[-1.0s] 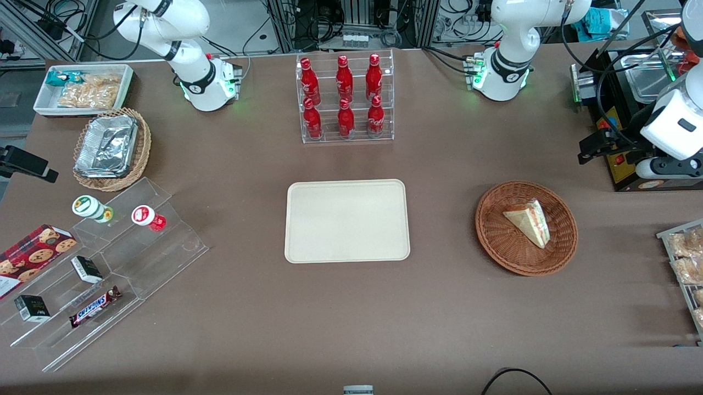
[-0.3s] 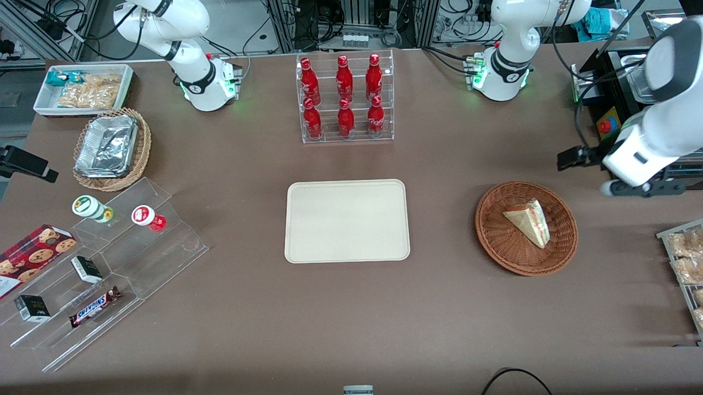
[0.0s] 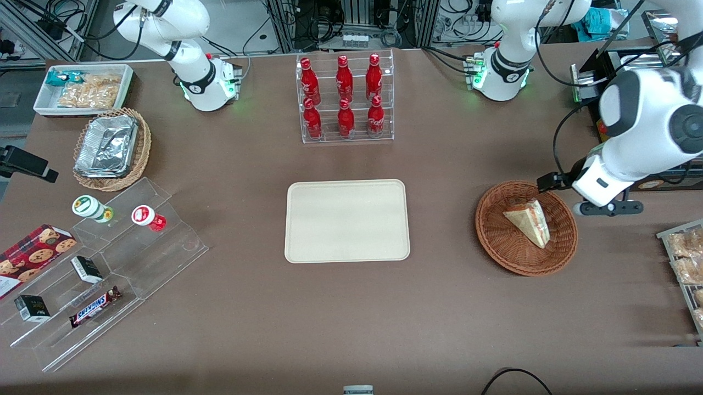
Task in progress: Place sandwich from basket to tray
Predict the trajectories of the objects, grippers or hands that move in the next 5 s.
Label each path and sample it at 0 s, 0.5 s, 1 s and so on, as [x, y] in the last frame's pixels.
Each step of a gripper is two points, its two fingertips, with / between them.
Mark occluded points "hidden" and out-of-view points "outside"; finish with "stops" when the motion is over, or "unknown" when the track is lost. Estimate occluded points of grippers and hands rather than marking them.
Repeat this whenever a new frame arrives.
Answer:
wrapped triangular sandwich: [529, 222] [529, 222] [529, 222] [528, 221] [510, 218] [445, 227] [381, 225] [365, 225] [355, 224] [347, 224] [347, 224]
gripper: [541, 190]/[576, 189] [534, 209]/[558, 194] [529, 224]/[543, 201] [524, 218]/[531, 206] [510, 207]/[517, 204] [442, 215]/[447, 214] [378, 213]/[383, 212] [354, 213]/[359, 212] [345, 213]/[353, 211] [349, 213]/[378, 204] [399, 218]/[431, 205]

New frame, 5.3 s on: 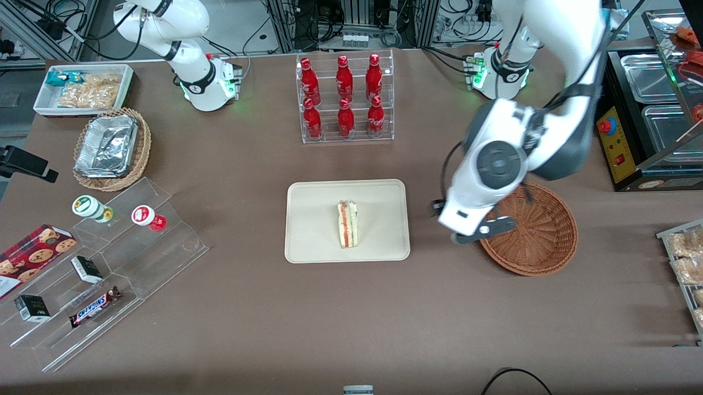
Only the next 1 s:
gripper: [439, 212]/[473, 201] [514, 173]/[552, 170] [570, 156]/[612, 158]

